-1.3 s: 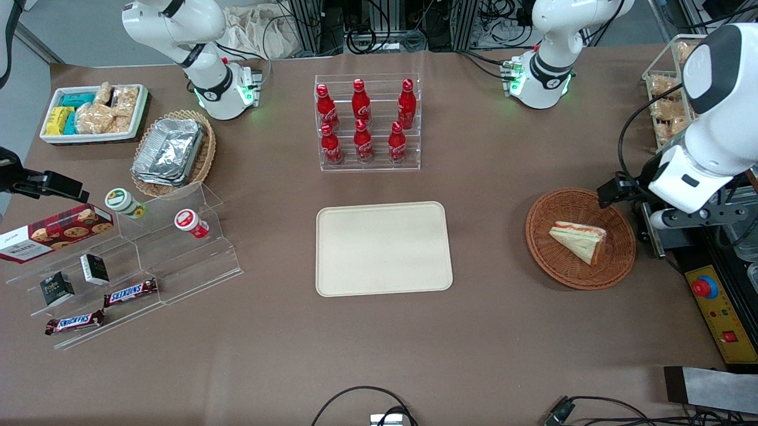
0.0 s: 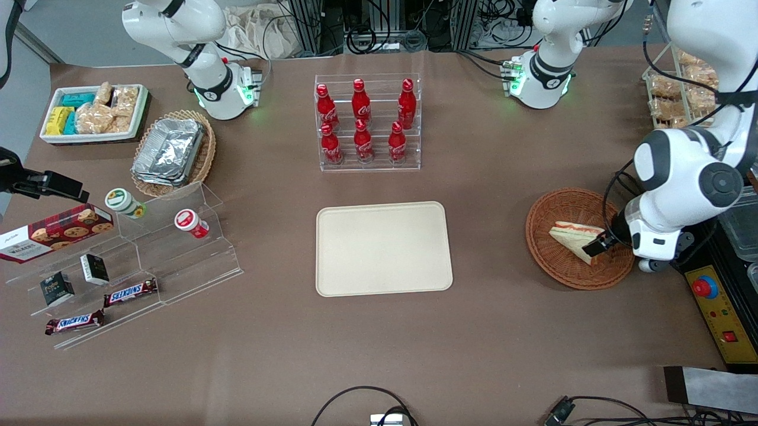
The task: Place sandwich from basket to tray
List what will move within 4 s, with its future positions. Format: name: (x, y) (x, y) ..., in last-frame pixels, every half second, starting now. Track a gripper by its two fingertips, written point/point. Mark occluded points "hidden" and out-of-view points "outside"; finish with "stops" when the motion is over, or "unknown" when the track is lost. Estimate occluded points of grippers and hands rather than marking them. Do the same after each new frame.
wrapped triangular sandwich: (582, 241) (581, 243) (580, 245) (577, 243) hidden hidden hidden (436, 246) (436, 246)
gripper: (587, 249)/(612, 230) (580, 251)/(599, 230) (585, 251)/(593, 241) (593, 249)/(599, 243) (493, 246)/(500, 243) (432, 248)/(439, 247) (425, 251)/(447, 248) (452, 249)/(487, 242) (504, 224)/(543, 215)

